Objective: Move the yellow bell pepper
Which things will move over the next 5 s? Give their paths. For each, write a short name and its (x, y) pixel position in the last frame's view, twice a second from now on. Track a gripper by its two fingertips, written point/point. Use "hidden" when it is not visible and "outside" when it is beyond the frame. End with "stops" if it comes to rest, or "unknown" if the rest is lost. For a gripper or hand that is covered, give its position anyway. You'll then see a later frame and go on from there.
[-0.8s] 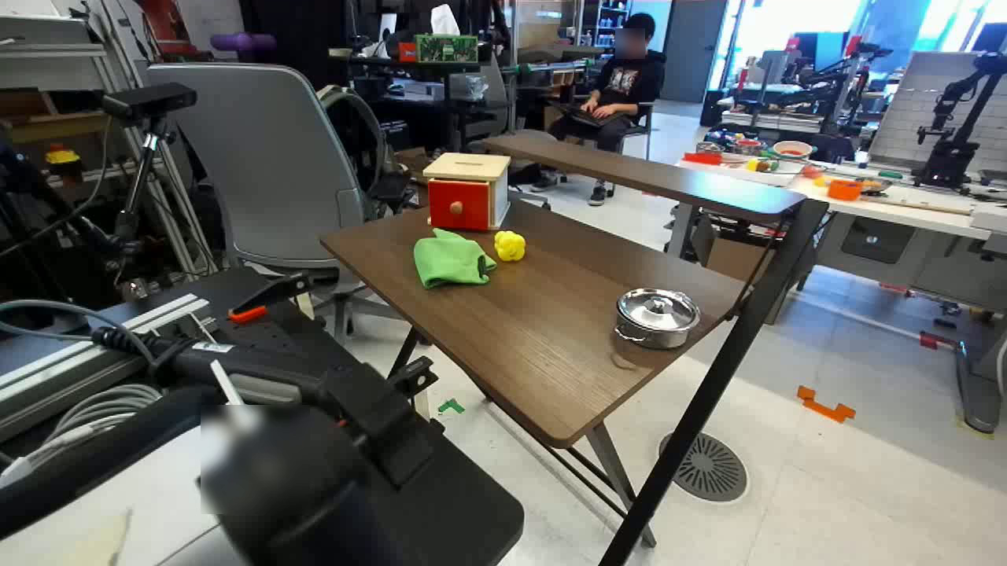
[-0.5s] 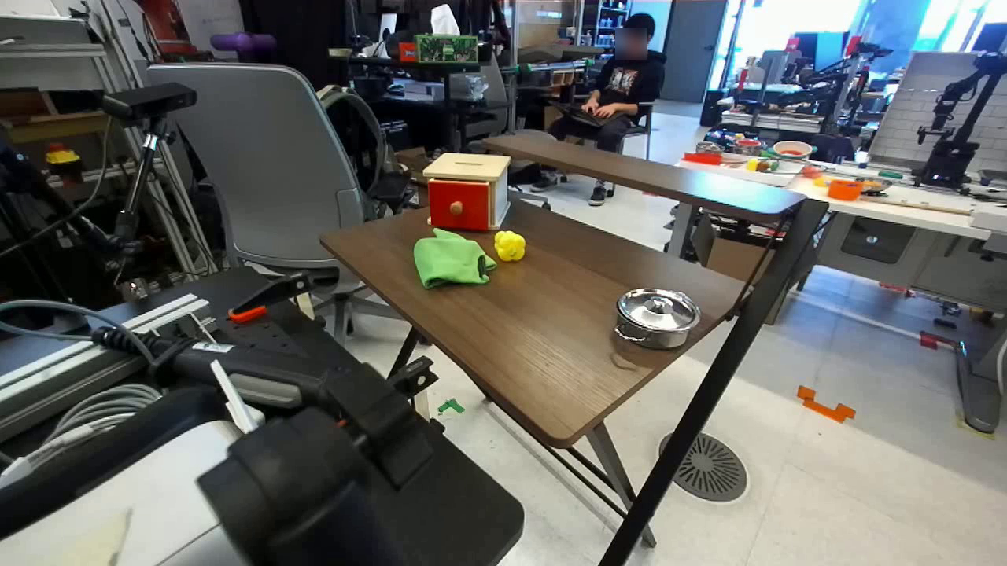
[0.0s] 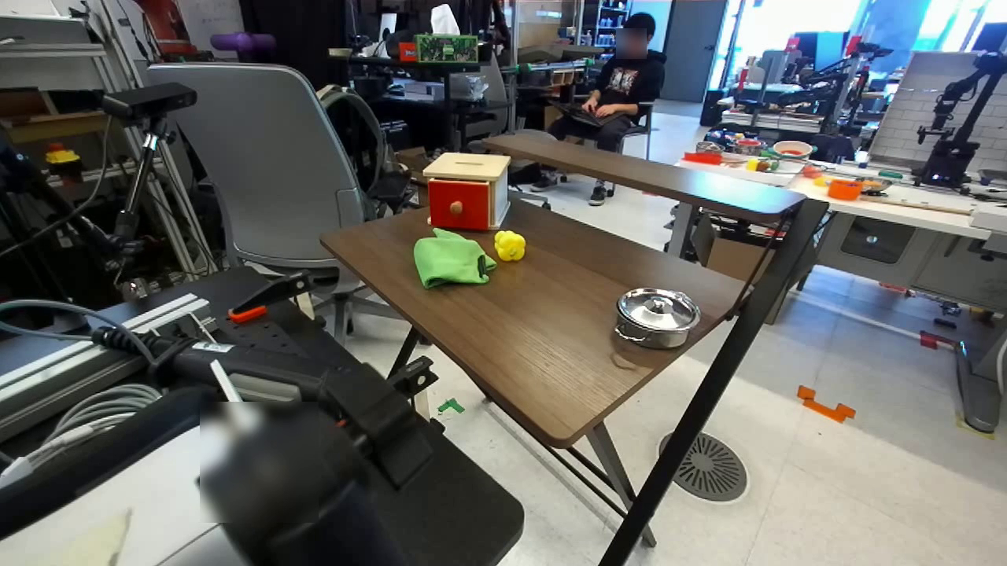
gripper: outside outside (464, 82)/(413, 67) (490, 160)/(434, 145) (520, 193)/(464, 182) (526, 200)/(469, 191) (542, 216)/(488, 210) (539, 233)/(488, 227) (537, 242)/(488, 236) (534, 248)/(487, 244) (526, 252)/(498, 250)

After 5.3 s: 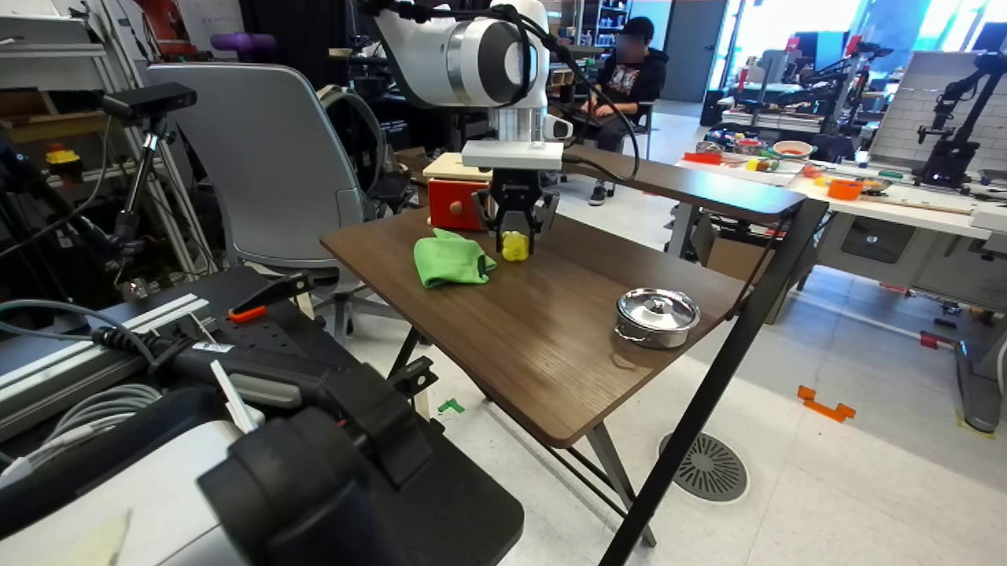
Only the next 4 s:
yellow bell pepper: (514, 245) (519, 229) (521, 226) (532, 285) (535, 332) (542, 354) stops
gripper: (529, 253)/(501, 251) (535, 231)/(504, 229) (538, 235)/(502, 231) (553, 301)/(512, 290) (551, 355)/(511, 339) (571, 370)/(514, 347) (607, 311)/(533, 290) (579, 266)/(508, 245) (579, 268)/(508, 247)

